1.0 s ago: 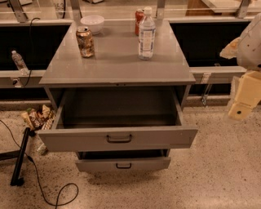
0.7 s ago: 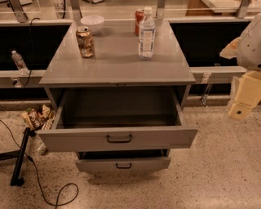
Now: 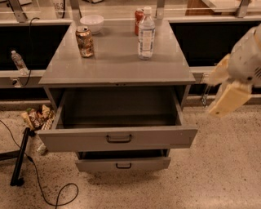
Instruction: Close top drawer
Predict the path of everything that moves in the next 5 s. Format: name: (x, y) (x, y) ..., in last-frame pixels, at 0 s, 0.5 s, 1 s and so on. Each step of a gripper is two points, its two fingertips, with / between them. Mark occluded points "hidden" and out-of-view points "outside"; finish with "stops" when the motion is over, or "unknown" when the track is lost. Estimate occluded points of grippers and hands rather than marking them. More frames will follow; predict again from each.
grey drawer with black handle: (119, 120) (119, 120) (119, 120) (119, 120) (119, 120) (119, 120) (119, 120) (119, 120) (119, 120) (119, 116) (119, 112)
robot gripper with beige fingers: (205, 81)/(208, 113) (183, 112)/(184, 122) (162, 124)/(164, 129) (156, 131)/(157, 135) (157, 130)/(157, 135) (160, 133)/(160, 138) (161, 136)/(161, 140) (157, 139)/(157, 144) (155, 141)/(155, 146) (153, 137)/(153, 141) (151, 132)/(151, 137)

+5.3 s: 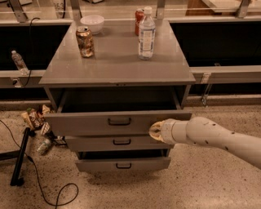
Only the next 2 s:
grey drawer with black handle: (119, 109) (119, 104) (119, 101) stops
robot gripper with beige fingers: (150, 129)/(150, 133) (150, 122)/(150, 127) (151, 118)/(151, 123) (152, 117)/(152, 122) (157, 119)/(157, 124)

